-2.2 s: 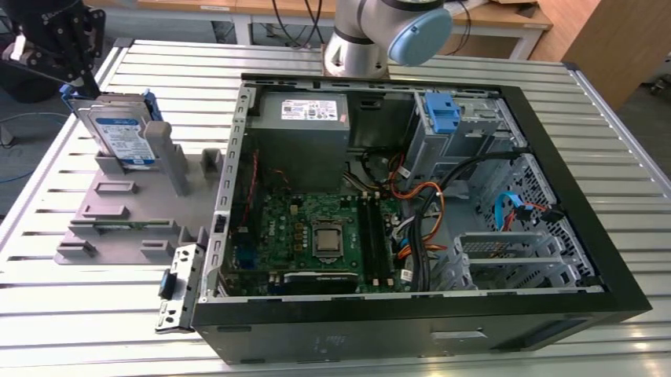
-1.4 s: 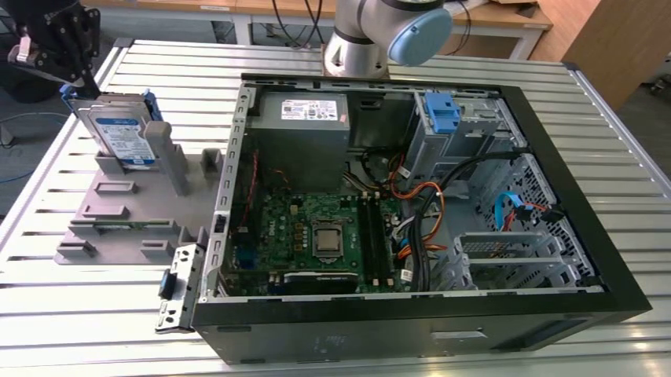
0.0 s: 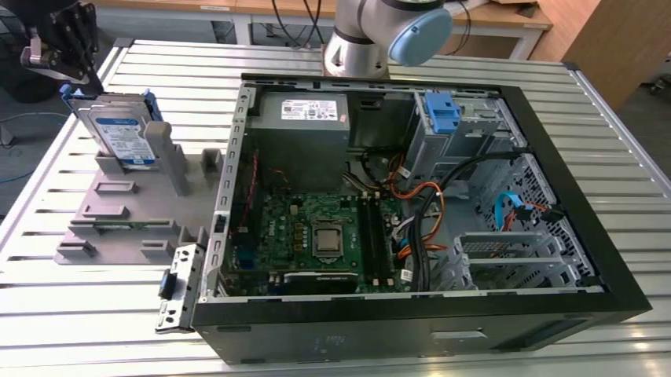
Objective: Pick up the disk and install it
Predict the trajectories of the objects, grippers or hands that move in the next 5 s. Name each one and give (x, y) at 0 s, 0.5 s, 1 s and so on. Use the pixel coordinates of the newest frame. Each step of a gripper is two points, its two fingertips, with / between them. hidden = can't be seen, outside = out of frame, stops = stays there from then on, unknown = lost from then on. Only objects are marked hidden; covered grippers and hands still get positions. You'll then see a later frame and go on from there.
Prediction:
black robot gripper: (96, 95)/(99, 92) (97, 94)/(100, 91) (101, 94)/(103, 91) (103, 94)/(105, 91) (104, 93)/(106, 90) (104, 93)/(107, 90) (105, 93)/(107, 90) (106, 93)/(107, 90) (105, 93)/(107, 89) (104, 94)/(107, 87) (101, 98)/(109, 83)

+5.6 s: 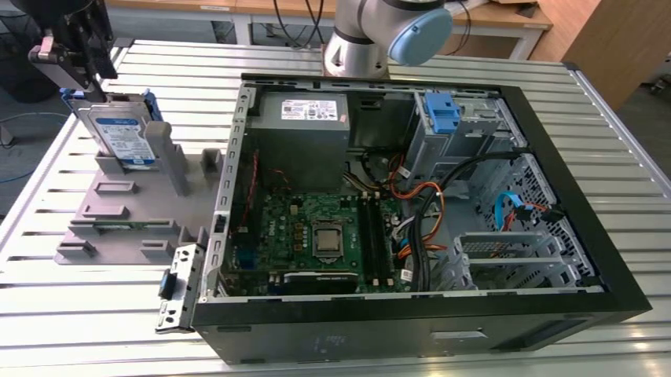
black robot gripper: (99, 102)/(110, 78) (101, 105)/(112, 81) (105, 110)/(115, 86) (108, 115)/(119, 90) (111, 118)/(121, 94) (112, 120)/(122, 96) stops

